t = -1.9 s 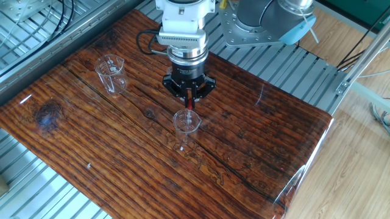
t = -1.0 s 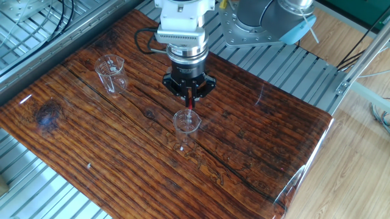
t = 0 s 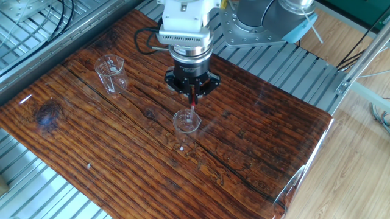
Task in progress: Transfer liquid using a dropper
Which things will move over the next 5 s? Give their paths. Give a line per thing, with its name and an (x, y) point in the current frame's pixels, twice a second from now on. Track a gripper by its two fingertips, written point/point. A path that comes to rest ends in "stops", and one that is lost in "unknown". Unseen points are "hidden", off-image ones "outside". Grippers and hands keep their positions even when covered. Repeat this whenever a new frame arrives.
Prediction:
glass dropper with red bulb: (191, 115) (191, 113) (190, 113) (191, 112) (193, 110) (193, 109) (192, 107) (191, 106) (192, 104) (193, 100) (195, 96)
gripper: (198, 101)/(192, 100) (196, 99)/(193, 99) (195, 99)/(194, 99) (195, 98)/(195, 98) (197, 97)/(196, 97) (198, 97)/(197, 97) (197, 94)/(196, 94) (196, 93)/(195, 93) (197, 93)/(196, 93) (198, 87)/(197, 87) (201, 81)/(200, 81)

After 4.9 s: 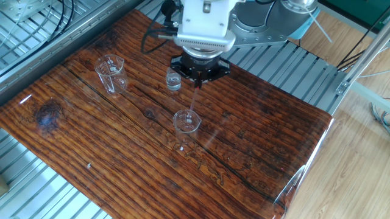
glass dropper with red bulb: (195, 96) (197, 94) (194, 94) (197, 97) (183, 89) (168, 82) (156, 78) (160, 80) (145, 65) (129, 49) (108, 40)
gripper: (200, 82)/(199, 82) (203, 80)/(202, 80) (199, 80)/(198, 80) (202, 83)/(201, 82) (194, 77)/(193, 77) (177, 70)/(176, 70) (158, 65)/(157, 65) (164, 67)/(164, 67) (160, 62)/(159, 61) (136, 41)/(135, 41) (113, 31)/(113, 31)

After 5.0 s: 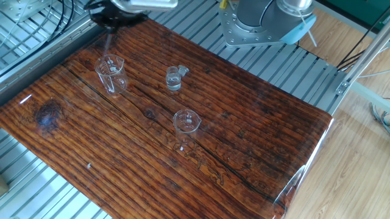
glass dropper with red bulb: (108, 40) (102, 41) (105, 44) (107, 48) (105, 53) (106, 57) (107, 60) (109, 63) (110, 66) (111, 68) (112, 69)
gripper: (114, 31)/(113, 31) (106, 31)/(105, 32) (108, 35)/(107, 35) (110, 41)/(109, 41) (108, 47)/(107, 47) (109, 51)/(109, 51) (111, 52)/(111, 52) (111, 55)/(110, 55) (110, 57)/(109, 57) (112, 57)/(107, 60) (112, 59)/(107, 62)

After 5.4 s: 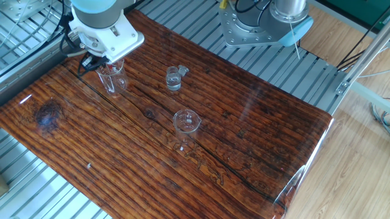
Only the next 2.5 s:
gripper: (113, 59)/(104, 66) (116, 58)/(106, 65) (138, 56)/(127, 61) (149, 83)/(148, 83) (159, 105)/(158, 104) (161, 113)/(161, 113)

